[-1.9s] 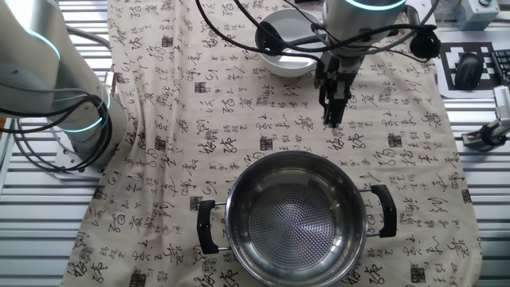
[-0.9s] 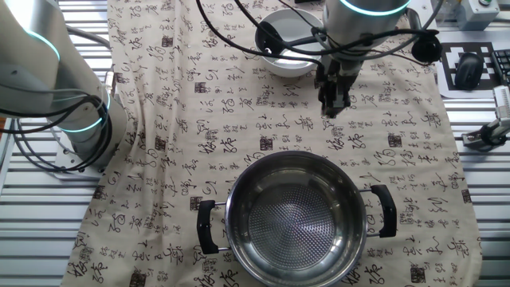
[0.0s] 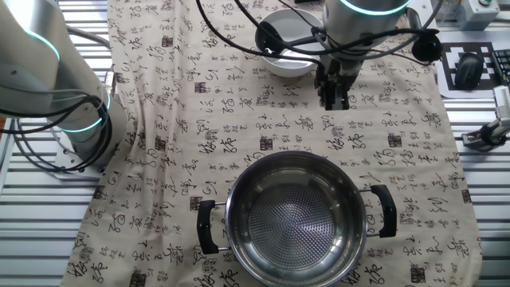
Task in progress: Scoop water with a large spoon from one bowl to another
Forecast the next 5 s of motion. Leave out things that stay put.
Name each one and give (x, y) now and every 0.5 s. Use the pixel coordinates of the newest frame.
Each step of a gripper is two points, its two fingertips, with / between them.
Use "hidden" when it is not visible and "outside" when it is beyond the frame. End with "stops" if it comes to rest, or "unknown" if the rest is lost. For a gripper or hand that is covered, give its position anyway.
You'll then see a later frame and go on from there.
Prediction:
gripper: (324, 104)/(324, 104) (324, 104)/(324, 104) (323, 104)/(323, 104) (320, 101)/(320, 101) (325, 101)/(325, 101) (323, 101)/(323, 101) (326, 101)/(326, 101) (334, 73)/(334, 73) (333, 66)/(333, 66) (332, 63)/(333, 66) (323, 37)/(331, 50)

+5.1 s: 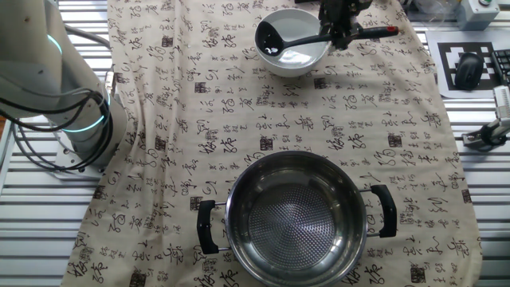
gripper: (323, 36)/(330, 49) (323, 39)/(327, 47) (328, 28)/(333, 45) (336, 12)/(344, 38) (335, 18)/(341, 38) (335, 19)/(339, 40) (342, 22)/(345, 43) (350, 21)/(353, 42) stops

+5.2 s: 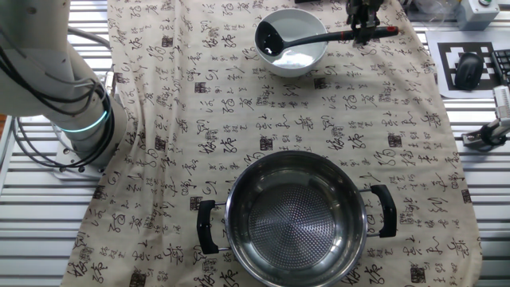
black ladle with red accents: (322, 37) (322, 37) (321, 38) (323, 35) (326, 32) (329, 29) stops
gripper: (349, 26)/(355, 45) (350, 27)/(355, 45) (351, 34)/(353, 40) (352, 31)/(353, 38) (356, 23)/(358, 30) (360, 18)/(362, 25) (362, 15)/(363, 22) (361, 16)/(363, 24) stops

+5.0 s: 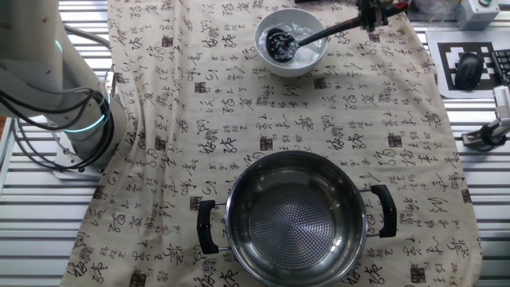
black ladle with red accents: (331, 30) (331, 29) (329, 26) (327, 24) (327, 24) (327, 24) (324, 23) (320, 22) (316, 21) (313, 22) (311, 22)
gripper: (360, 20)/(362, 27) (360, 18)/(362, 25) (359, 11)/(361, 19) (359, 10)/(360, 17) (359, 10)/(360, 17) (359, 10)/(360, 17) (359, 10)/(360, 17) (353, 4)/(355, 11) (353, 1)/(354, 8) (351, 2)/(353, 9) outside/(351, 4)

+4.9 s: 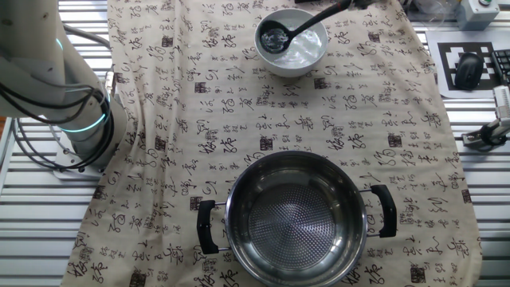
black ladle with red accents: (311, 22) (310, 22) (310, 22) (310, 22) (307, 21) (304, 19) (303, 19) (304, 19) (302, 17) (300, 14) (304, 16)
gripper: outside/(350, 7) outside/(349, 4) outside/(350, 3) outside/(349, 4) outside/(347, 1) outside outside outside outside outside outside

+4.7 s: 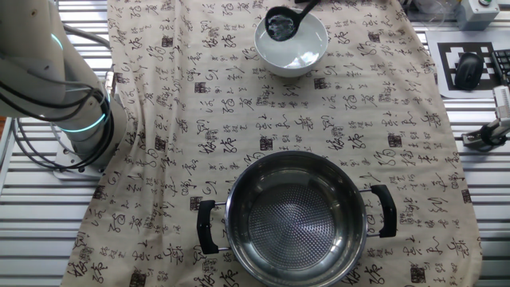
black ladle with red accents: (301, 14) (306, 18) (308, 18) (306, 18) (304, 17) (305, 17) (305, 18) (307, 21) (311, 25) (315, 29) (316, 31)
gripper: outside outside outside outside outside outside outside outside outside/(353, 2) stops

